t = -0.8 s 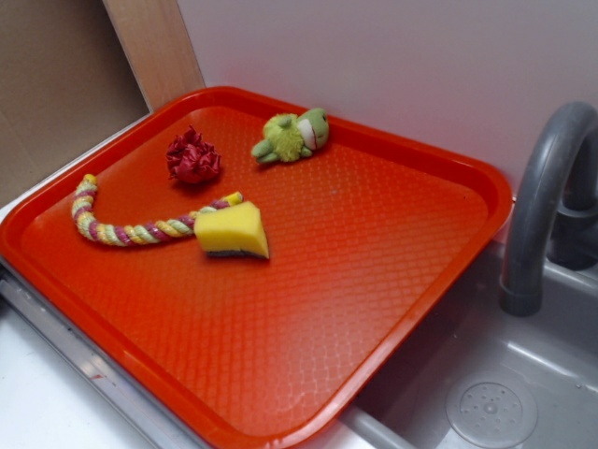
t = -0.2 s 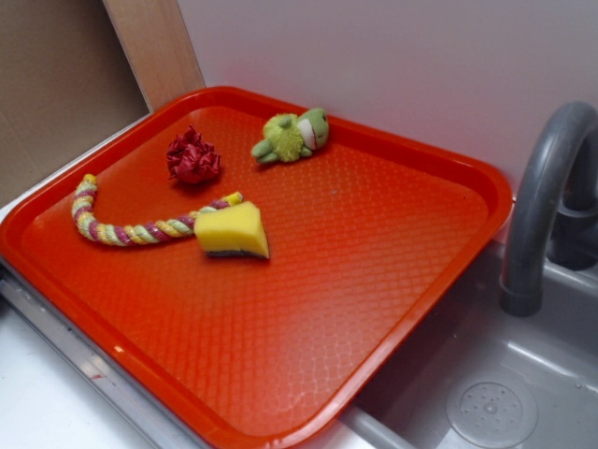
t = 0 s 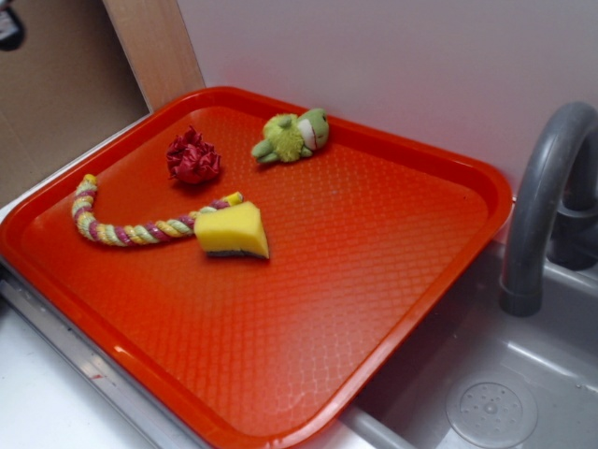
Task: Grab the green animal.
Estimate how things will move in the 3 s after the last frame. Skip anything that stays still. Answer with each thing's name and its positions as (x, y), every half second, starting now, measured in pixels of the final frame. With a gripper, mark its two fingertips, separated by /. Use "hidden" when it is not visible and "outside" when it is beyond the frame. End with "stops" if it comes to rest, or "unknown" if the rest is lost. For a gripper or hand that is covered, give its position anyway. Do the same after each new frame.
green plush frog: (292, 137) (292, 137) (292, 137) (298, 135) (305, 134) (261, 110) (183, 69)
black robot gripper: (13, 46)/(0, 33) (149, 80)/(118, 64) (247, 119)/(209, 96) (277, 141)/(238, 116) (308, 164)/(266, 135) (275, 147)/(233, 121) (198, 104)/(159, 84)

